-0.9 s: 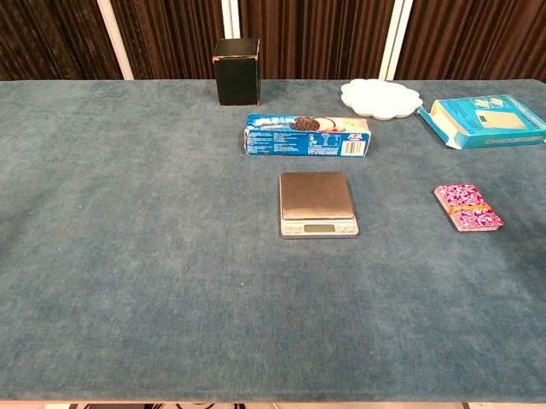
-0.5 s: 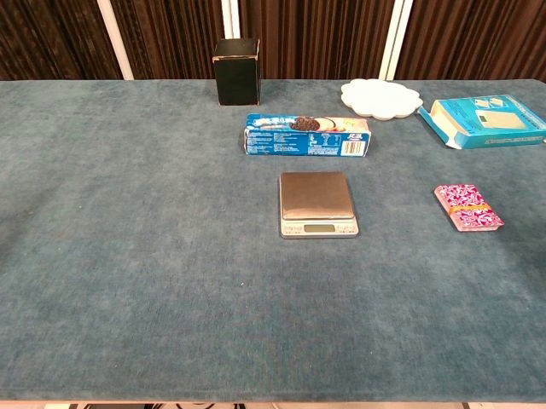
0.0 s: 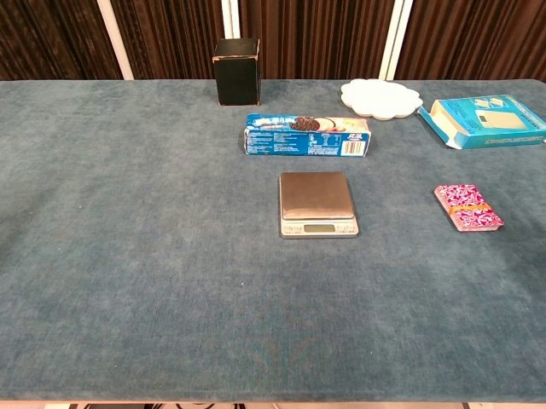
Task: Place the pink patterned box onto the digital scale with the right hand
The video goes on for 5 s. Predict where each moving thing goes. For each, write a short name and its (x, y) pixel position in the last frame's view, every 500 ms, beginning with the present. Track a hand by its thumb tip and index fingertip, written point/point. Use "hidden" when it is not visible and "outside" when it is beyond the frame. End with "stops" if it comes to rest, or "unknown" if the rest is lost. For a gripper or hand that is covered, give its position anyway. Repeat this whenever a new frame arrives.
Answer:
pink patterned box: (468, 207) (468, 207) (468, 207) (468, 207) (468, 207) (463, 204) (439, 190) (389, 169) (349, 177) (323, 183) (319, 186)
right robot hand: outside (527, 221)/(463, 144) (499, 227)/(442, 160) (489, 234)/(434, 172) (482, 233)/(432, 173) (475, 229)/(428, 168) (450, 215)/(405, 151) (399, 194)/(358, 129) (357, 201)/(321, 137) (328, 206)/(297, 144) (323, 211)/(293, 149)

